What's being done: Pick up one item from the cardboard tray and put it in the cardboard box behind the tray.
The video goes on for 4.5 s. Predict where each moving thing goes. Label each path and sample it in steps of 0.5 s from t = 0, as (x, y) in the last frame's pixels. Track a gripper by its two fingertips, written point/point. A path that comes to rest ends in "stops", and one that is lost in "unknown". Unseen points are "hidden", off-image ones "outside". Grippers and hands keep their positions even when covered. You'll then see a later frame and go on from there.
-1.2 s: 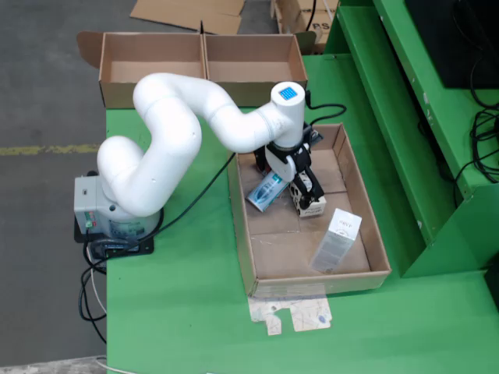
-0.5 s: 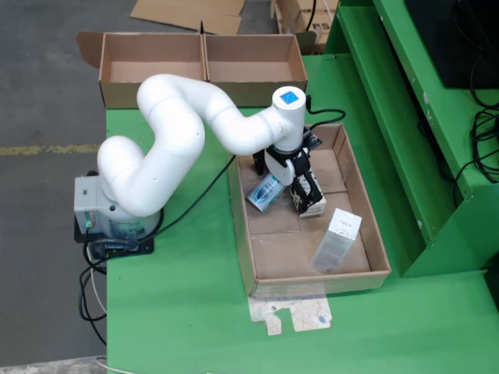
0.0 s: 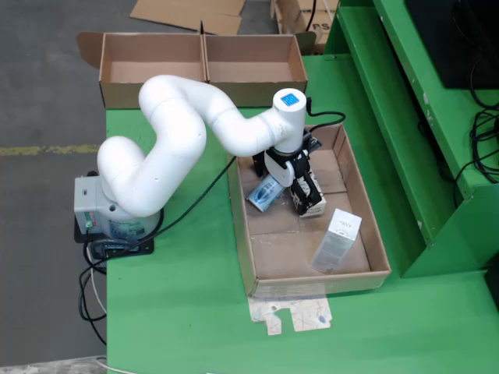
black two-finger gripper: (260, 176)/(302, 213) (260, 176)/(302, 213) (260, 176)/(302, 213) (260, 176)/(302, 213) (261, 177)/(300, 213) (267, 182)/(289, 204) (269, 183)/(287, 203) stops

